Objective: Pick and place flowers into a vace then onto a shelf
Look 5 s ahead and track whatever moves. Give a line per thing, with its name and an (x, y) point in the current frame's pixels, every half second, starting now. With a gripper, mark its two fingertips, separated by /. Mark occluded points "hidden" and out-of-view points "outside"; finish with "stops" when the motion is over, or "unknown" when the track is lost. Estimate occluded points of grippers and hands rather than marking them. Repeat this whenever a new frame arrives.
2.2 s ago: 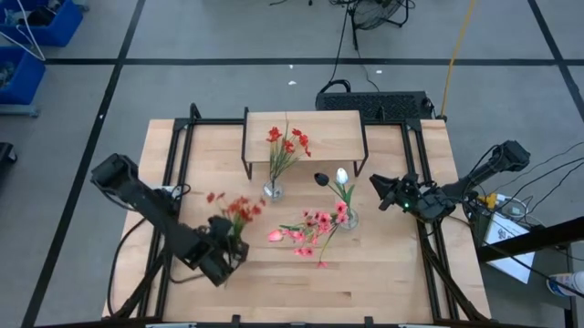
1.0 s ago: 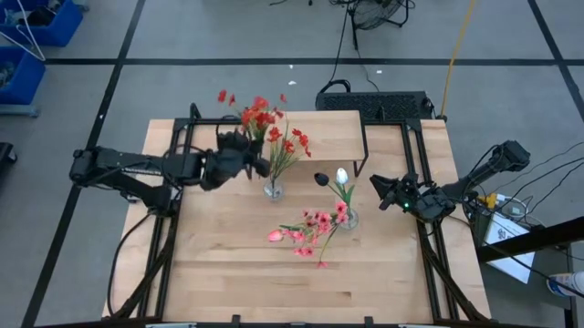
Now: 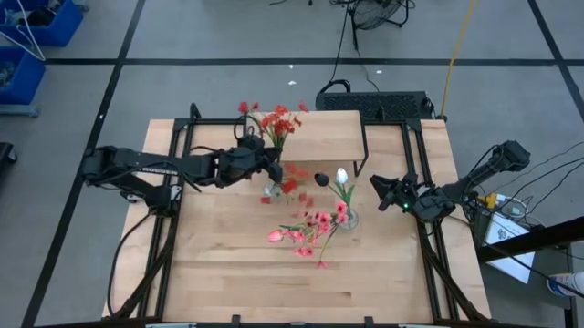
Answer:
red flower bunch: (276, 128) (279, 137) (285, 150) (282, 155) (275, 156) (268, 157) (269, 159) (272, 161) (268, 167) stops
red flower bunch: (289, 185) (299, 181) (301, 184) (301, 188) (300, 196) (299, 203) (294, 202) (297, 205) stops
small clear glass vase: (273, 190) (274, 191) (274, 192) (273, 193) (273, 195) (272, 197) (271, 199) (271, 202) (271, 204) stops
robot's left gripper: (281, 149)/(281, 149) (281, 157)/(282, 157) (282, 172)/(283, 172) (281, 174)/(283, 176) (277, 175)/(285, 181) (273, 176)/(285, 184) (276, 182)/(282, 188) (277, 187)/(279, 188) (272, 188)/(282, 196) (267, 183)/(278, 192) (262, 198)/(271, 208)

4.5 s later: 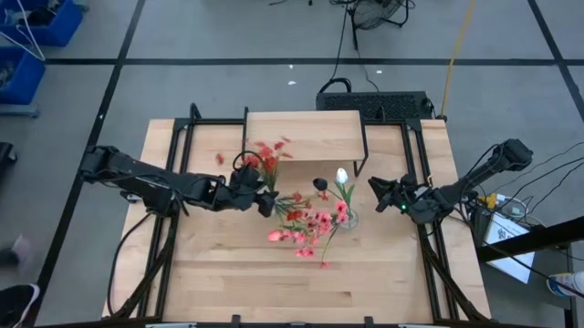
robot's left gripper: (267, 183)/(278, 192) (262, 198)/(271, 208) (252, 209)/(263, 216) (246, 211)/(258, 217) stops
robot's right gripper: (370, 181)/(372, 178) (369, 181)/(372, 179) (365, 187)/(367, 184) (362, 196)/(362, 194) (361, 219)/(362, 213) (360, 221)/(363, 207) (356, 225)/(359, 210) (348, 226)/(352, 206) (345, 228)/(349, 206) (339, 223)/(345, 203) (333, 223)/(338, 206)

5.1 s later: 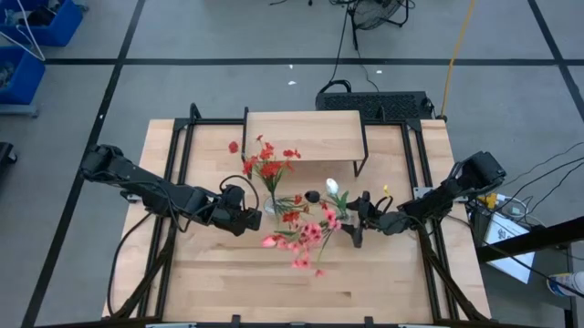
red flower bunch: (294, 210) (295, 202) (301, 194) stops
round clear glass vase: (344, 218) (349, 216) (357, 209) (353, 198) (354, 184) (357, 157) (356, 133) (349, 125) (347, 124) stops
pink blossom bunch: (312, 239) (318, 225) (341, 211) (356, 222) (384, 224) (398, 191) (373, 148) (344, 118) (335, 110) stops
pink tulip: (294, 234) (293, 223) (303, 207) (301, 200) (303, 198) (307, 178) (304, 144) (296, 123) (294, 115) stops
white tulip: (337, 197) (343, 190) (376, 179) (384, 180) (389, 170) (392, 142) (386, 112) (371, 95) (367, 91) stops
black tulip: (321, 200) (331, 194) (360, 159) (393, 158) (411, 148) (417, 121) (406, 92) (377, 73) (371, 69) stops
robot's left gripper: (246, 212)/(259, 216) (246, 212)/(258, 216) (246, 211)/(258, 216) (246, 209)/(259, 214) (247, 208)/(259, 214) (247, 207)/(259, 212) (247, 206)/(259, 211) (247, 207)/(259, 213) (251, 209)/(263, 214) (263, 166)/(265, 166) (270, 128)/(272, 123)
robot's right gripper: (334, 222)/(338, 207) (334, 218)/(339, 203) (340, 204)/(346, 190) (342, 199)/(348, 185) (343, 191)/(349, 175) (345, 157)/(356, 143) (347, 125)/(359, 116) (338, 121)/(350, 115) (334, 123)/(346, 118) stops

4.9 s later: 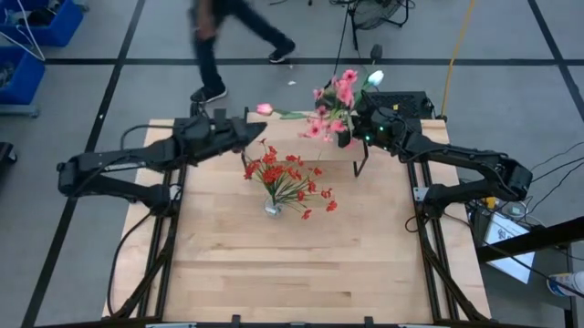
round clear glass vase: (344, 126) (341, 131) (339, 136) (339, 138) stops
pink blossom bunch: (333, 109) (331, 116) (329, 123) (329, 125) (344, 133) (355, 141) (370, 137) stops
pink tulip: (291, 115) (292, 115) (293, 116) (292, 105) (308, 108) (319, 115) (322, 118) (319, 117) (316, 122) (312, 126) (308, 130)
white tulip: (364, 92) (361, 96) (358, 99) (356, 100) (356, 104) (355, 105) (349, 102) stops
black tulip: (370, 69) (365, 72) (361, 76) (360, 77) (363, 81) (361, 83) (347, 78) stops
robot's left gripper: (264, 127)/(266, 124) (285, 124)/(287, 117) (281, 107)/(280, 98) (279, 92)/(278, 90) (316, 100)/(316, 100) (324, 101)/(324, 101) (330, 104)/(332, 104) (331, 94)/(331, 94) (331, 107)/(333, 107) (327, 96)/(328, 94) (295, 88)/(298, 92)
robot's right gripper: (332, 125)/(343, 119) (329, 129)/(340, 123) (327, 134)/(338, 126) (326, 136)/(337, 128) (325, 138)/(336, 130) stops

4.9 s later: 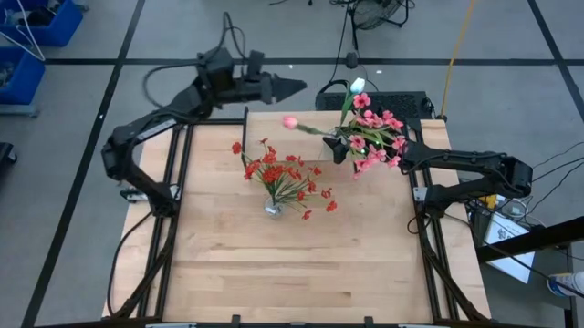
pink blossom bunch: (373, 134) (368, 140) (363, 145) (365, 143) (369, 142) (373, 141) (372, 142) (351, 149) (331, 156) (336, 151) (347, 142)
pink tulip: (308, 129) (307, 132) (305, 136) (304, 142) (305, 140) (307, 138) (309, 137) (310, 143) (311, 149) (315, 145) (320, 138)
white tulip: (350, 102) (348, 103) (346, 103) (345, 103) (348, 103) (352, 103) (352, 104) (338, 108) (323, 113) (327, 109) (336, 104)
black tulip: (349, 78) (345, 79) (341, 79) (339, 79) (345, 79) (351, 79) (350, 82) (327, 96) (304, 109) (308, 105) (319, 97)
robot's left gripper: (302, 84)/(305, 86) (275, 130)/(287, 142) (264, 155)/(281, 165) (263, 170)/(280, 179) (262, 175)/(280, 183) stops
robot's right gripper: (325, 141)/(336, 132) (325, 141)/(336, 132) (323, 140)/(336, 129) (323, 140)/(336, 129) (325, 139)/(338, 127) (327, 135)/(341, 124) (326, 138)/(340, 125) (326, 139)/(340, 126) (328, 139)/(341, 127) (331, 134)/(345, 126) (334, 137)/(347, 129)

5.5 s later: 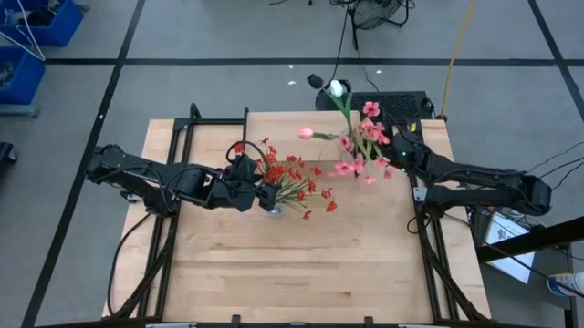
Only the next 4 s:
robot's left gripper: (263, 175)/(280, 184) (263, 174)/(280, 183) (263, 173)/(281, 182) (264, 179)/(281, 189) (262, 203)/(278, 215) (267, 228)/(285, 240) (267, 225)/(285, 233) (269, 213)/(289, 217) (264, 205)/(283, 208)
robot's right gripper: (343, 140)/(355, 132) (346, 140)/(357, 134) (348, 139)/(361, 131) (351, 147)/(363, 136) (354, 155)/(363, 143) (354, 156)/(364, 144) (354, 158)/(365, 147) (355, 165)/(366, 152) (354, 169)/(364, 156)

